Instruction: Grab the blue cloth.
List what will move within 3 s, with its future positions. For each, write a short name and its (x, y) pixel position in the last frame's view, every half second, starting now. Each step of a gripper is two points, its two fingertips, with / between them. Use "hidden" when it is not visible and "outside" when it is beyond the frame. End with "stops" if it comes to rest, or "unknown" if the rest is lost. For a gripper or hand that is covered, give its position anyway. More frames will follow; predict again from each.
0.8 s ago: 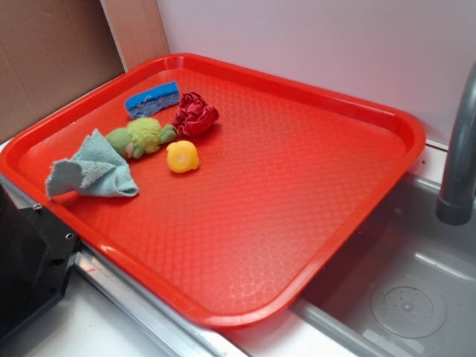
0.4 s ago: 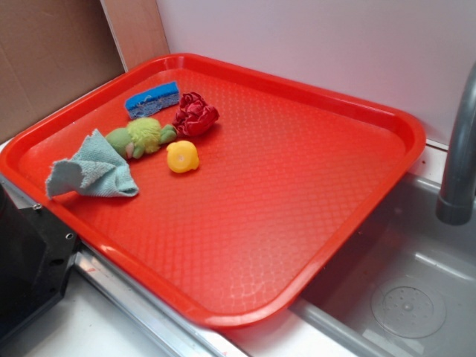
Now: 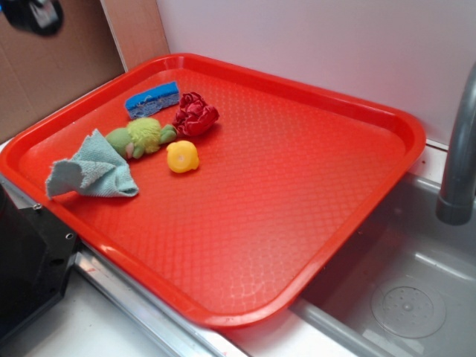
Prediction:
light blue cloth: (94, 170) (94, 170) (94, 170) (96, 176) (100, 175) (97, 153) (94, 132)
robot's right gripper: outside/(46, 24) (35, 100)/(84, 116) (76, 162)/(124, 177) (99, 187)/(146, 196) (113, 186)/(143, 190) (113, 187)/(128, 190) (118, 144)/(131, 148)

